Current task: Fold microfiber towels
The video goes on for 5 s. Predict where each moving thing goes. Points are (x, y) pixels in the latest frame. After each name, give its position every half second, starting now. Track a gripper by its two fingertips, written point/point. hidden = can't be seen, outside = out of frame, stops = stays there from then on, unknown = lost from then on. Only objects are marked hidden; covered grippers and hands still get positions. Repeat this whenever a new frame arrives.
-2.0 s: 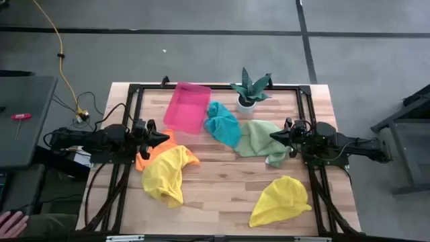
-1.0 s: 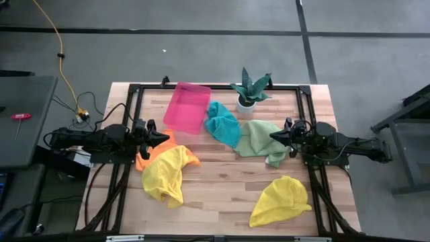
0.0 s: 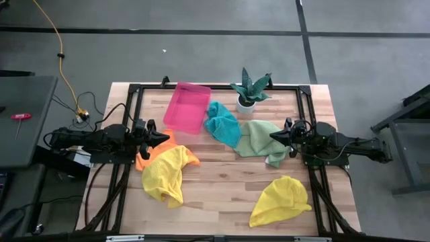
yellow microfiber towel: (165, 174) (165, 174) (165, 174) (165, 174) (165, 174) (165, 174) (165, 174) (165, 174) (166, 174) (174, 173) (188, 167)
robot's left gripper: (170, 138)/(170, 138) (170, 138)/(170, 138) (170, 138)/(170, 138) (170, 138)/(170, 138) (165, 125)/(165, 125) (178, 140)/(176, 147) (171, 185)/(169, 195) (168, 185)/(166, 195) (165, 186)/(165, 187) (178, 167)/(178, 167) (199, 156)/(199, 156)

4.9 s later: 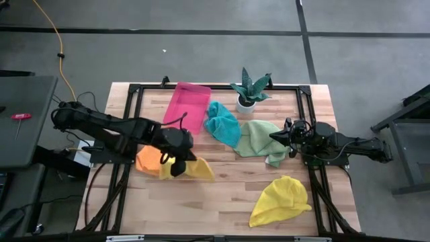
yellow microfiber towel: (187, 168) (191, 163) (191, 163) (191, 163) (191, 163) (191, 163) (191, 163) (192, 162) (194, 161) (202, 172) (200, 170)
robot's left gripper: (197, 159)/(197, 159) (200, 153)/(200, 153) (200, 153)/(200, 153) (200, 153)/(200, 153) (200, 153)/(200, 153) (200, 153)/(200, 153) (200, 152)/(200, 152) (202, 150)/(202, 150) (202, 150)/(202, 150) (197, 151)/(198, 158) (197, 162)/(198, 168)
robot's right gripper: (269, 135)/(269, 135) (276, 119)/(276, 119) (252, 134)/(252, 134) (236, 158)/(236, 155) (224, 173)/(226, 165) (220, 175)/(222, 168) (217, 169)/(220, 162) (218, 167)/(223, 161) (224, 163)/(224, 163) (225, 161)/(225, 161) (217, 152)/(217, 152)

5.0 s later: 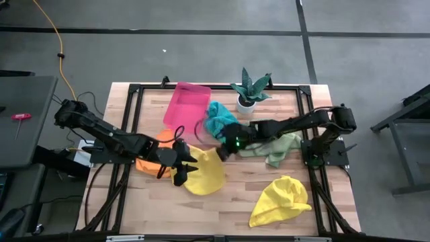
robot's left gripper: (197, 162)/(198, 168) (210, 166)/(211, 172) (212, 174)/(213, 175) (199, 166)/(199, 166) (205, 173)/(205, 173) (211, 177)/(210, 181) (209, 175)/(207, 183) (203, 183)/(203, 183) (196, 191)/(196, 191) (200, 172)/(200, 172) (201, 161)/(202, 161)
robot's right gripper: (217, 152)/(217, 152) (216, 141)/(216, 141) (216, 142)/(216, 142) (233, 159)/(233, 159) (240, 170)/(240, 170) (239, 170)/(239, 170) (238, 170)/(238, 170) (237, 170)/(237, 170) (234, 177)/(234, 177) (232, 173)/(232, 173) (231, 172)/(231, 172)

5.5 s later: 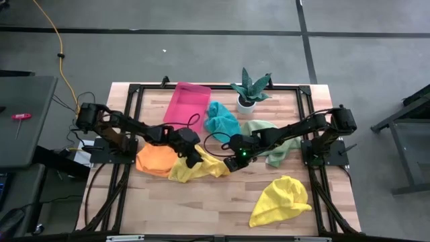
robot's left gripper: (201, 157)/(203, 161) (201, 159)/(200, 166) (207, 164)/(208, 172) (209, 161)/(211, 169) (204, 162)/(207, 169) (205, 165)/(206, 168) (207, 167)/(209, 173) (205, 170)/(206, 178) (205, 164)/(208, 170) (202, 159)/(206, 166) (200, 159)/(200, 160)

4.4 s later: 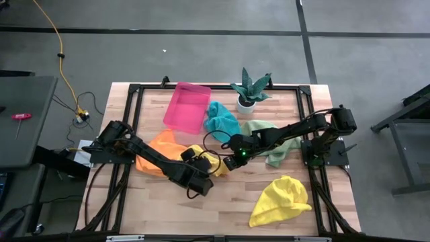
yellow microfiber towel: (198, 165) (199, 164) (199, 162) (203, 150) (208, 138) (209, 162) (210, 194) (212, 198) (212, 193) stops
robot's left gripper: (203, 161)/(207, 168) (202, 161)/(203, 161) (191, 158)/(191, 158) (180, 140)/(180, 140) (172, 129)/(172, 129) (176, 172)/(176, 172) (180, 232)/(180, 232) (181, 211)/(181, 211) (188, 190)/(188, 190) (184, 191)/(184, 191) (184, 190)/(184, 190)
robot's right gripper: (229, 168)/(229, 168) (229, 168)/(229, 168) (229, 163)/(229, 163) (234, 141)/(234, 141) (241, 135)/(241, 135) (244, 178)/(244, 178) (244, 218)/(244, 218) (243, 199)/(243, 199) (245, 184)/(245, 184) stops

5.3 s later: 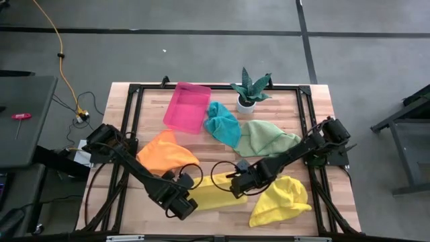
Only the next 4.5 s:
yellow microfiber towel: (214, 192) (214, 192) (214, 192) (214, 192) (214, 192) (214, 192) (214, 192) (214, 191) (215, 188) (236, 180)
robot's left gripper: (185, 192)/(185, 192) (186, 195)/(186, 195) (185, 192)/(187, 194) (176, 184)/(180, 190) (177, 180)/(181, 188) (187, 199)/(188, 205) (191, 193)/(192, 200) (194, 193)/(194, 201) (189, 191)/(187, 200) (182, 168)/(183, 177)
robot's right gripper: (245, 184)/(245, 184) (245, 185)/(245, 185) (245, 184)/(245, 184) (243, 183)/(249, 179) (256, 182)/(261, 175) (256, 195)/(260, 191) (245, 189)/(250, 187) (238, 193)/(243, 191) (241, 183)/(241, 183) (268, 167)/(268, 167)

